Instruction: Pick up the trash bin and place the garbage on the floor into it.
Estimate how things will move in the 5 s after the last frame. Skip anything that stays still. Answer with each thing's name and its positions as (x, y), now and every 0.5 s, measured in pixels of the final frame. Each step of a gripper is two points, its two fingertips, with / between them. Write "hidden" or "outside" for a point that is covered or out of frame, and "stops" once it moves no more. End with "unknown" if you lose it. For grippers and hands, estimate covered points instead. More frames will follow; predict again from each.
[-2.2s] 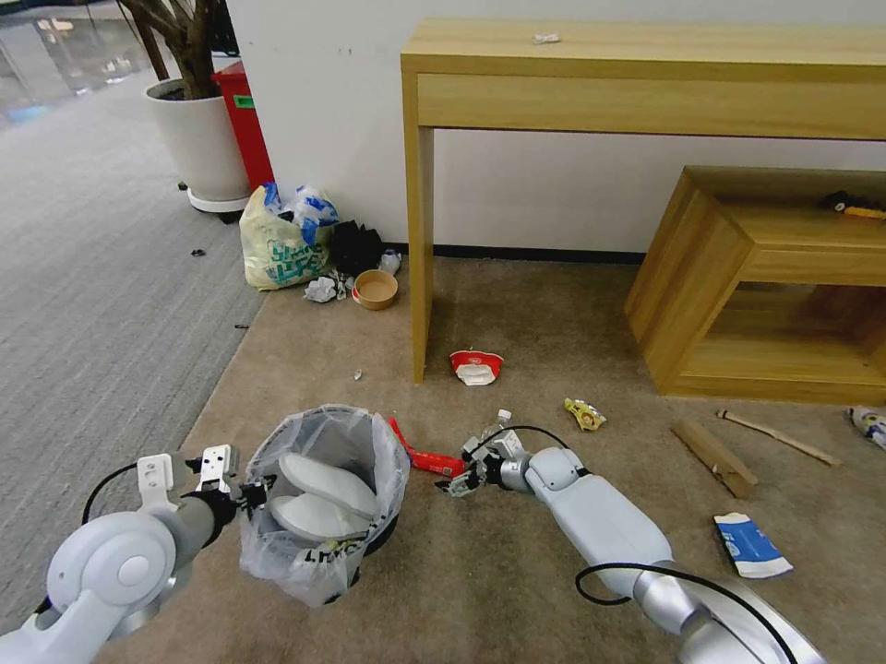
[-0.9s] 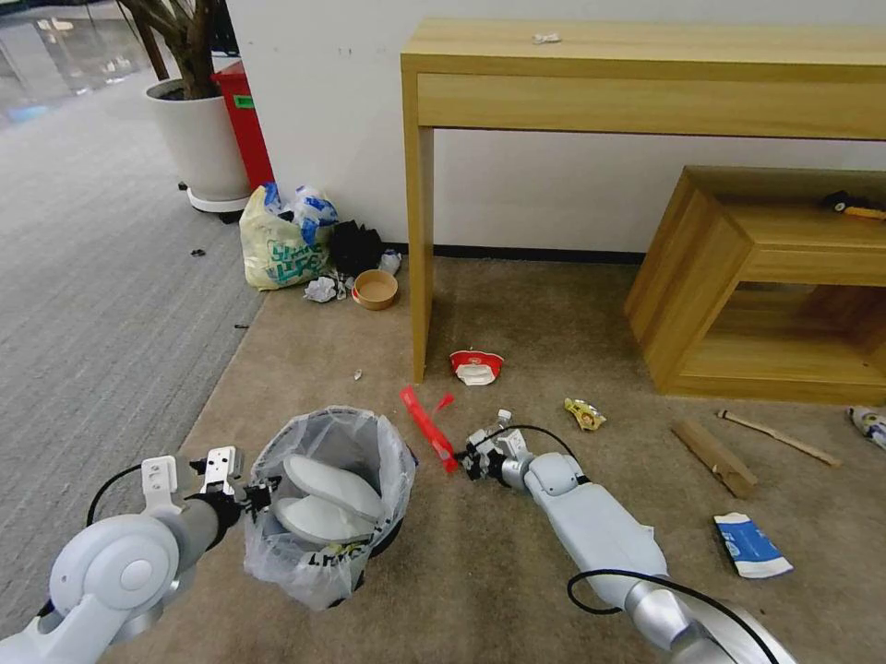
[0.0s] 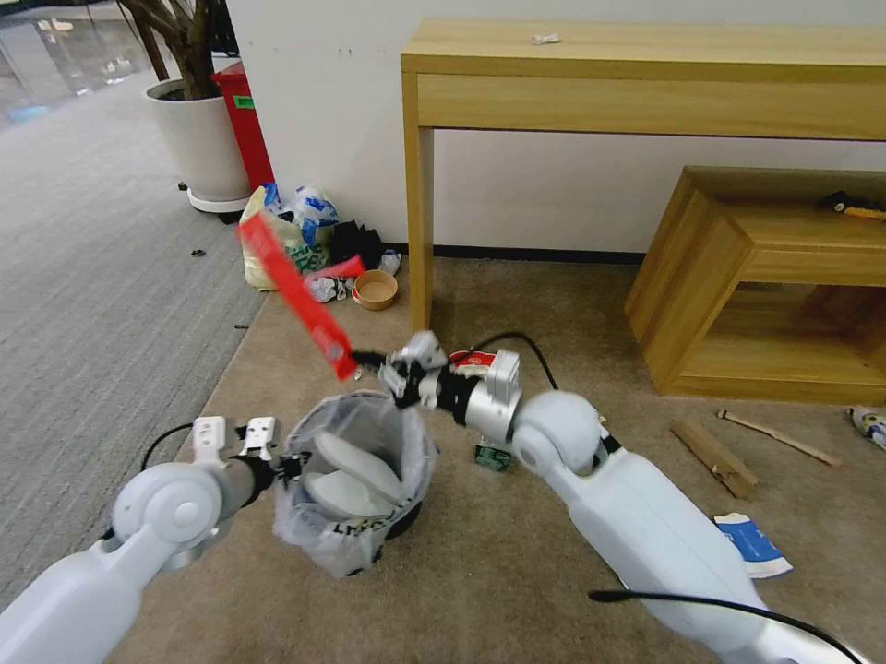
trash bin with plastic liner: (354, 481) (361, 486) (352, 487) (353, 493) (354, 498) (356, 501) (357, 500) stops
long red wrapper: (299, 293) (320, 378) (360, 447) (365, 458) (369, 470) (372, 474) (372, 474) stops
clear plastic bottle with green label: (496, 441) hidden (496, 441) (496, 441) (496, 441) (496, 441) (491, 440) (486, 430) stops
robot's right gripper: (353, 357)/(353, 358) (378, 424)/(378, 425) (390, 422)/(376, 443) (454, 373)/(410, 406) (523, 419)/(481, 428) (527, 448)/(487, 448) (511, 457)/(472, 456) (503, 456)/(475, 455) (497, 454)/(487, 454) (525, 411)/(515, 412) (602, 405)/(560, 409)

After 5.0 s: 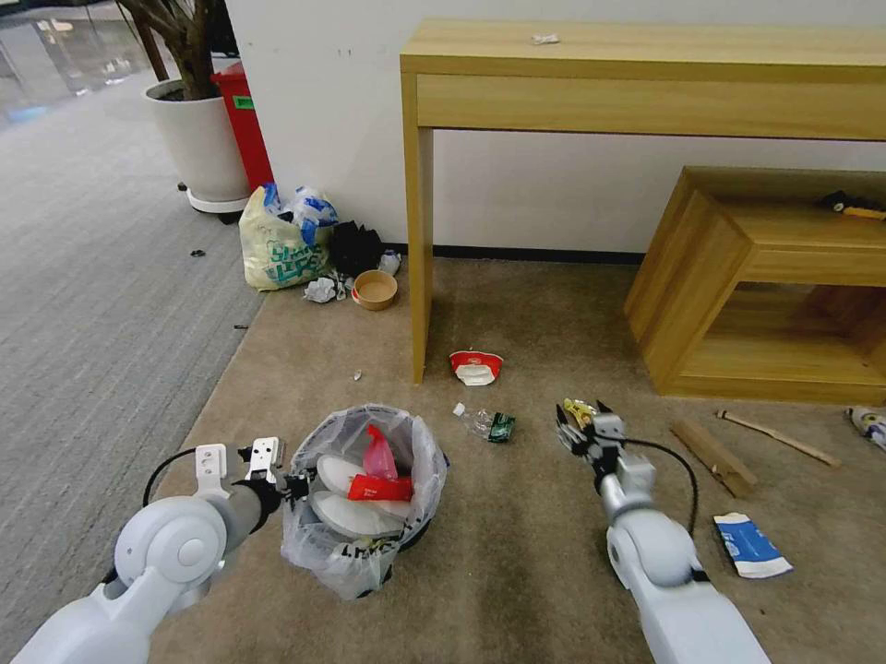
clear plastic bottle with green label: (486, 423) (486, 423) (486, 445) (489, 462) (489, 462) (489, 462) (489, 460) (490, 456) (493, 450) (498, 441) (496, 404)
light blue face mask: (631, 553) (631, 553) (642, 591) (652, 618) stops
crushed red and white paper cup: (476, 367) (476, 367) (476, 385) (478, 398) stops
yellow snack wrapper: (584, 414) (584, 414) (590, 436) (595, 452) (595, 452) (595, 452) (595, 452) (595, 452) (595, 452) (595, 452) hidden
robot's right gripper: (602, 405)/(560, 409) (638, 425)/(579, 428) (627, 425)/(570, 428) (566, 443)/(523, 459) (532, 439)/(500, 462) (501, 447)/(475, 474) (503, 441)/(478, 470) (501, 451)/(482, 467) (501, 457)/(495, 462) (500, 455)/(500, 455) (496, 418)/(496, 418)

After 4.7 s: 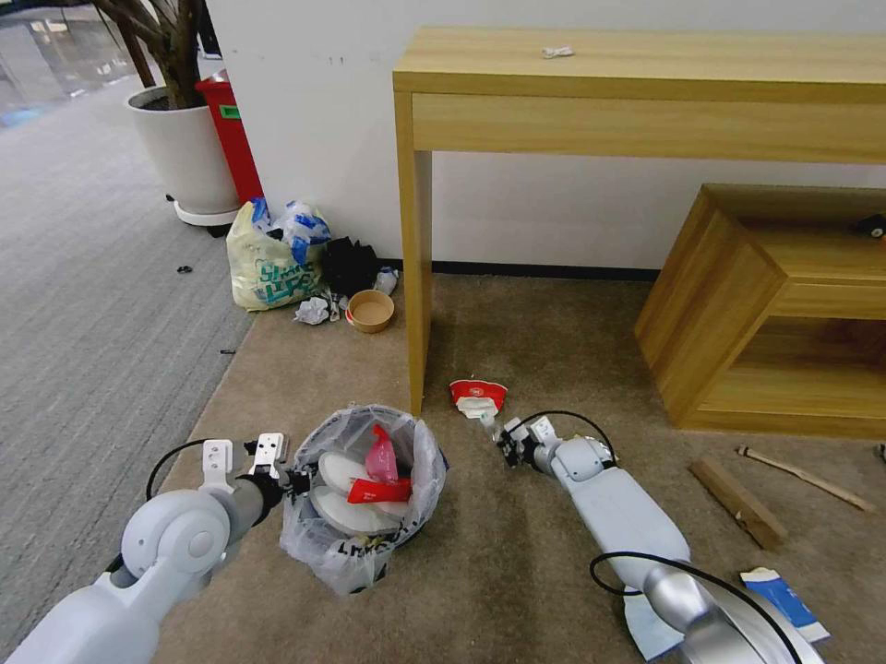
trash bin with plastic liner: (364, 498) (360, 497) (361, 490) (385, 480) (372, 479) (361, 483) (360, 486) stops
long red wrapper: (379, 473) (377, 472) (378, 469) (405, 467) (395, 470) (392, 501) (390, 504) (391, 507) stops
clear plastic bottle with green label: (500, 436) (494, 383) (434, 330) (375, 378) (389, 430) (399, 462) (399, 465) stops
robot's left gripper: (317, 468)/(318, 468) (314, 466)/(314, 466) (316, 458)/(316, 458) (345, 449)/(345, 449) (331, 448)/(331, 448) (317, 452)/(318, 452) (316, 455)/(316, 455) stops
robot's right gripper: (500, 440)/(500, 440) (488, 392)/(488, 392) (423, 329)/(422, 329) (372, 411)/(371, 411) (388, 424)/(376, 434) (434, 386)/(397, 409) (588, 447)/(543, 467) (647, 538)/(604, 562) (674, 595)/(630, 617) (662, 606)/(638, 615) (648, 605)/(648, 606)

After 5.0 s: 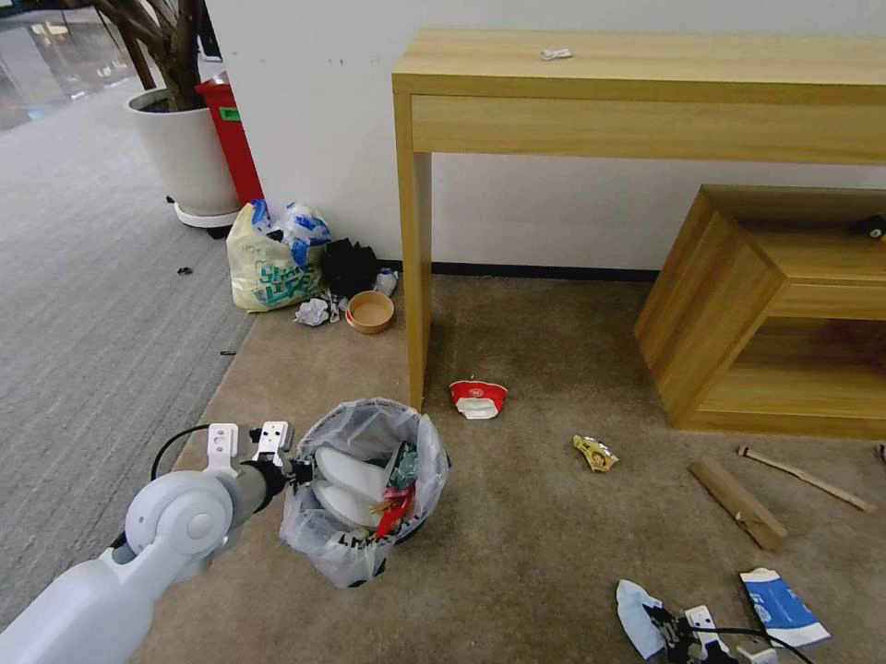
trash bin with plastic liner: (364, 491) (367, 497) (370, 499) stops
long red wrapper: (395, 510) (397, 515) (401, 517) stops
light blue face mask: (642, 617) (624, 506) (487, 385) (453, 419) (418, 453) (383, 487) stops
crushed red and white paper cup: (478, 398) (478, 398) (478, 398) (478, 398) (478, 398) (478, 398) (478, 398) (478, 404) (480, 420) (480, 430) (480, 430)
yellow snack wrapper: (595, 452) (595, 452) (595, 452) (595, 452) (595, 452) (595, 452) (595, 452) (598, 461) (604, 481) (608, 492) (608, 492)
robot's left gripper: (320, 460)/(320, 460) (322, 464)/(322, 464) (325, 468)/(325, 468) stops
robot's right gripper: (648, 605)/(648, 606) (632, 495)/(632, 495) (506, 373)/(506, 373) (383, 423)/(383, 423) (392, 446)/(378, 462) (452, 392)/(410, 424) (597, 404)/(544, 419) (651, 440)/(594, 445) (641, 440)/(585, 445) (587, 434)/(549, 456) (534, 409)/(504, 437)

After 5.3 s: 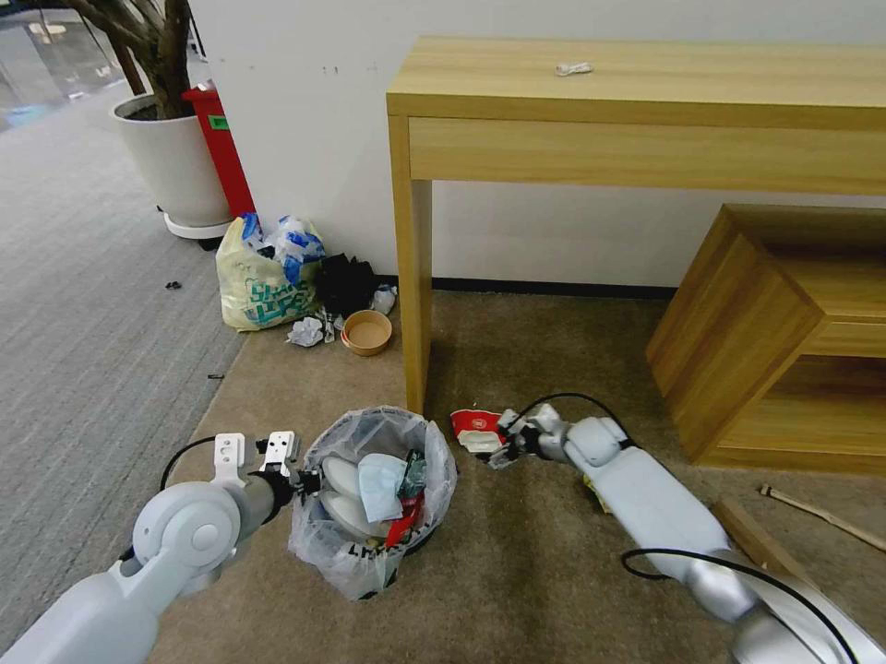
trash bin with plastic liner: (372, 501) (375, 501) (377, 503) (377, 505) (374, 505) (370, 511) (379, 517) (386, 513) (383, 515) stops
long red wrapper: (404, 519) (407, 519) (409, 522) (409, 524) (406, 525) (400, 531) (411, 537) (421, 532) stops
clear plastic bottle with green label: (413, 477) (415, 476) (417, 478) (418, 480) (415, 480) (411, 486) (422, 493) hidden (422, 498) hidden hidden
light blue face mask: (382, 487) (385, 486) (386, 488) (387, 489) (384, 489) (381, 495) (391, 499) stops
crushed red and white paper cup: (480, 430) (480, 430) (480, 430) (483, 428) (493, 408) (498, 354) (406, 398) (372, 435) (373, 445) (376, 462) (373, 464)
robot's right gripper: (501, 423)/(479, 456) (497, 424)/(478, 459) (496, 424)/(484, 442) (491, 435)/(491, 435) (502, 412)/(502, 412) (511, 362)/(510, 362) (411, 391)/(411, 391) (385, 458)/(385, 458) (388, 463)/(388, 463) (388, 476)/(388, 477) (391, 488)/(390, 488)

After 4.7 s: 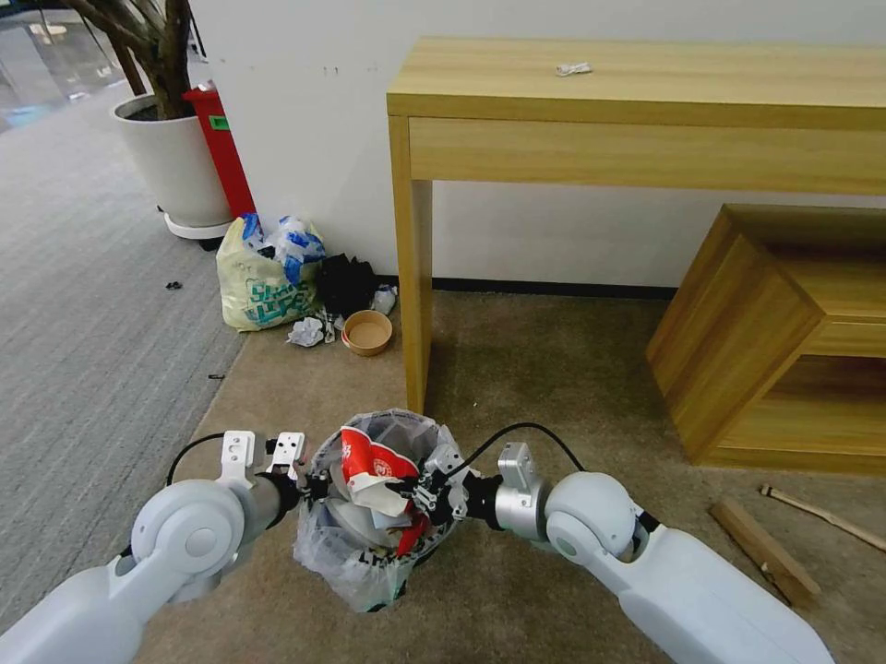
crushed red and white paper cup: (378, 470) (369, 459) (371, 460) (378, 468) (378, 484) (376, 494) (374, 495) (380, 494) stops
robot's right gripper: (390, 484)/(390, 485) (393, 478)/(388, 484) (409, 444)/(380, 473) (415, 431)/(374, 471) (417, 429)/(375, 471) (463, 374)/(416, 408) (573, 391)/(524, 407) (640, 453)/(595, 456) (642, 492)/(598, 492) (616, 493)/(592, 493) (608, 493)/(606, 492)

